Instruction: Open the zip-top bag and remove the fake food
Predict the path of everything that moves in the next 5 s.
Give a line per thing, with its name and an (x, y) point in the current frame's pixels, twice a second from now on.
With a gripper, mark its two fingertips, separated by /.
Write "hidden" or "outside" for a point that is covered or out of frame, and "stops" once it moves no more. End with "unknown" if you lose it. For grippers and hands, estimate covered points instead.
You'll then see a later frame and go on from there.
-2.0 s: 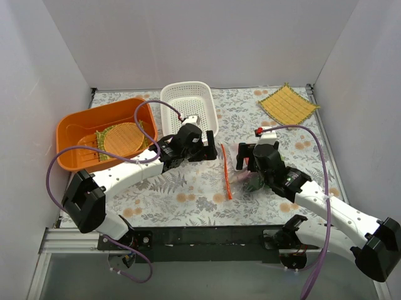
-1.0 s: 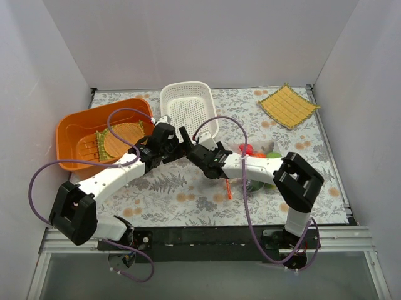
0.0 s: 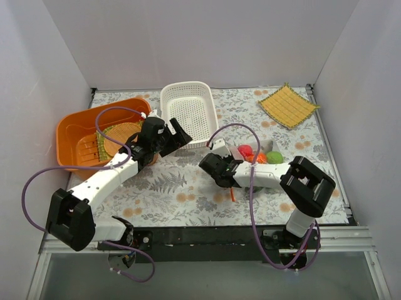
clear zip-top bag with orange zipper: (255, 169) (257, 173) (251, 177) (245, 181) (245, 182) (244, 184) (241, 194) (241, 193) (241, 191) (236, 179) (229, 167)
red toy apple: (246, 151) (243, 155) (229, 164) (224, 169) (224, 170) (224, 171) (227, 171) (227, 171) (226, 170) (224, 159) (217, 149)
toy orange: (259, 159) (258, 164) hidden (239, 178) (239, 179) (239, 181) (242, 188) (242, 188) (242, 186) (237, 174) (229, 162)
purple toy eggplant: hidden hidden hidden (250, 190) (249, 191) (246, 193) (235, 200) (236, 199) (237, 197) (235, 185) (231, 174)
dark green toy avocado: (254, 186) hidden hidden (258, 199) (258, 200) (255, 203) (243, 211) (244, 209) (247, 207) (242, 193) (237, 183)
light green round toy vegetable: (274, 159) (269, 162) hidden hidden hidden hidden (247, 182) (247, 182) (246, 181) hidden hidden
brown toy kiwi: hidden (281, 174) hidden hidden hidden hidden (258, 199) (258, 198) (258, 198) (253, 191) hidden
robot's left gripper: (176, 147)/(191, 138) (199, 152)/(211, 148) (209, 138)/(214, 147) (218, 149)/(218, 157) (219, 152)/(219, 156) (221, 156)/(221, 157) (220, 163)/(220, 164) (220, 162)/(220, 163) (221, 160)/(220, 162) (223, 143)/(223, 145) (213, 125)/(214, 126)
robot's right gripper: (234, 165)/(234, 165) (236, 168)/(236, 168) (239, 165)/(239, 165) (237, 168)/(237, 168) (237, 170)/(237, 170) (229, 174)/(240, 166) (218, 151)/(224, 146) (214, 156)/(218, 152) (217, 154)/(217, 154) (224, 150)/(224, 150) (237, 161)/(237, 160)

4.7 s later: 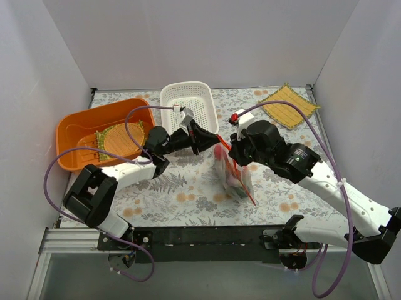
clear zip-top bag with orange zipper: (234, 173) (225, 161) (219, 154) (217, 159) (230, 159) (247, 171) (255, 182) stops
red toy apple: (221, 152) (213, 145) (206, 142) (206, 144) (220, 148) (237, 161) (239, 172) (235, 176) (237, 178) stops
toy orange: (233, 167) (226, 158) (220, 154) (219, 157) (235, 159) (255, 171) (258, 182) (253, 185) (255, 186) stops
purple toy eggplant: (234, 180) (228, 170) (224, 164) (222, 168) (227, 168) (243, 179) (250, 189) hidden hidden hidden hidden
dark green toy avocado: (239, 189) (235, 178) (230, 172) (227, 176) (231, 167) (247, 181) (253, 196) (251, 198) (254, 199) stops
robot's left gripper: (221, 137)/(221, 138) (205, 123)/(206, 124) (200, 123)/(201, 124) (203, 130)/(203, 131) (208, 128)/(210, 131) (200, 137)/(210, 137) (215, 177)/(223, 178) (217, 181)/(228, 182) (226, 172)/(239, 171) (229, 175)/(244, 174) (230, 176)/(241, 176)
robot's right gripper: (230, 153)/(230, 153) (244, 171)/(245, 171) (243, 175)/(253, 170) (225, 154)/(229, 152) (236, 152)/(236, 152) (254, 145)/(254, 145) (235, 170)/(235, 170) (234, 174)/(234, 174) (238, 176)/(238, 176) (241, 177)/(241, 177) (242, 177)/(242, 177)

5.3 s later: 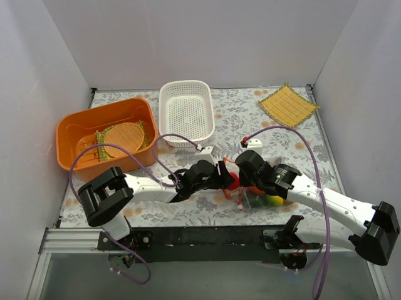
red toy apple: (232, 181) (213, 168) (202, 121) (178, 118) (172, 118) (180, 123) stops
toy orange: (257, 187) (257, 186) (257, 186) (257, 186) (256, 188) (255, 188) (248, 186) (237, 180) (236, 174) (235, 172) (234, 170)
purple toy eggplant: hidden (251, 191) (251, 191) (251, 191) hidden hidden hidden hidden (258, 186) (255, 182) (253, 179)
dark green toy avocado: (256, 200) (256, 200) (256, 200) (256, 200) (256, 201) (256, 203) (255, 204) (254, 203) (253, 202) (250, 199) (248, 197)
yellow toy lemon: (274, 199) (274, 199) (274, 199) (274, 199) (274, 199) (272, 198) (272, 198) (270, 197) (269, 196) (267, 194) (265, 193)
brown toy kiwi: (287, 199) (287, 199) (287, 199) (287, 199) hidden hidden hidden hidden (283, 196) (281, 194) (280, 193)
grey toy fish: (266, 166) (266, 166) (266, 166) (266, 166) (264, 167) hidden (258, 169) (257, 169) hidden hidden hidden
robot's left gripper: (224, 179)/(234, 179) (203, 166)/(214, 165) (191, 123)/(204, 119) (198, 136)/(211, 134) (225, 180)/(233, 180) (232, 188)/(242, 187) (236, 187)/(246, 187) (232, 186)/(247, 187) (227, 177)/(244, 179) (226, 170)/(244, 174) (225, 170)/(242, 174)
robot's right gripper: (241, 176)/(241, 176) (240, 175)/(240, 175) (240, 173)/(240, 173) (239, 174)/(239, 174) (236, 179)/(236, 179) (250, 175)/(256, 175) (261, 185)/(264, 186) (250, 185)/(251, 185) (252, 172)/(255, 172) (246, 167)/(250, 167) (246, 166)/(251, 166)

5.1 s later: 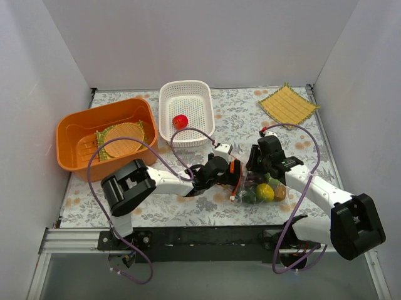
toy orange: (234, 170) (223, 155) (209, 129) (199, 116) (197, 127) stops
purple toy eggplant: (253, 179) (251, 181) (249, 182) (247, 182) (247, 182) (247, 182) (246, 183) (244, 182) (236, 179) (218, 175) (201, 150)
robot's left gripper: (225, 170)/(241, 175) (214, 175)/(231, 180) (192, 142)/(211, 142) (186, 126)/(205, 123) (191, 138)/(207, 137) (216, 176)/(227, 178) (225, 184)/(234, 188) (229, 187)/(233, 189) (223, 182)/(227, 184) (204, 183)/(209, 184) (182, 178)/(187, 179)
robot's right gripper: (247, 165)/(252, 166) (251, 165)/(257, 166) (250, 165)/(256, 166) (245, 167)/(255, 168) (247, 169)/(257, 170) (250, 179)/(260, 180) (253, 181)/(263, 184) (254, 181)/(264, 183) (253, 176)/(267, 179) (252, 174)/(266, 177) (248, 171)/(262, 174)

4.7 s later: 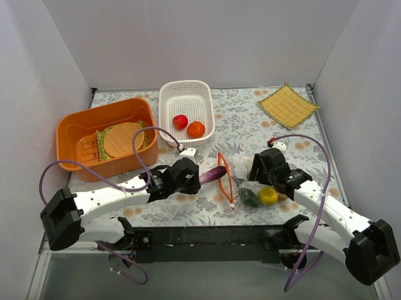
purple toy eggplant: (212, 175) (196, 138) (195, 112) (194, 107) (198, 108) (201, 108) (202, 108) (202, 108) (202, 108) (202, 108) hidden
dark green toy avocado: (249, 197) (249, 197) (249, 197) (249, 197) (249, 198) (248, 197) (245, 196) (240, 195) (233, 192) (212, 142) hidden
robot's left gripper: (195, 185)/(200, 186) (181, 158)/(186, 158) (180, 119)/(196, 115) (203, 151)/(212, 151) (219, 180)/(227, 181) (228, 192)/(236, 194) (233, 193)/(244, 197) (234, 191)/(248, 195) (227, 188)/(239, 191) (201, 148)/(215, 147) (181, 113)/(201, 109)
robot's right gripper: (251, 174)/(265, 176) (247, 171)/(261, 173) (247, 172)/(260, 174) (249, 173)/(262, 174) (251, 187)/(255, 188) (250, 193)/(253, 194) (250, 190)/(250, 190) (253, 199)/(253, 199) (254, 198)/(254, 198) (255, 194)/(255, 194) (250, 184)/(258, 185)

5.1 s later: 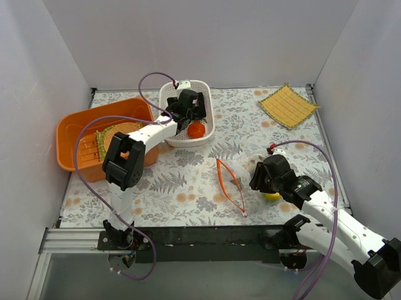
clear zip-top bag with orange zipper: (254, 182) (254, 182) (254, 182) (254, 182) (254, 182) (251, 181) (249, 180) (249, 181) (248, 182) (248, 181) (245, 182)
yellow toy lemon: (271, 193) (271, 193) (271, 193) (273, 192) (272, 191) (263, 194) (256, 196) (254, 196) (247, 195) (245, 192) (233, 191)
light green round toy vegetable: hidden hidden hidden (273, 172) hidden hidden (263, 171) (263, 171) (262, 174) stops
robot's left gripper: (180, 113)/(201, 110) (198, 152)/(210, 151) (222, 188)/(232, 189) (231, 193)/(240, 193) (231, 192)/(242, 193) (234, 192)/(247, 194) (234, 193)/(247, 195) (232, 198)/(245, 201) (235, 196)/(248, 200) (235, 189)/(249, 192) (225, 187)/(237, 190)
robot's right gripper: (250, 183)/(259, 184) (257, 174)/(266, 175) (264, 182)/(273, 184) (270, 184)/(280, 189) (269, 182)/(282, 188) (255, 178)/(264, 183) (257, 186)/(264, 189) (260, 191)/(267, 195) (259, 201)/(259, 201) (258, 199)/(258, 199) (261, 194)/(261, 194)

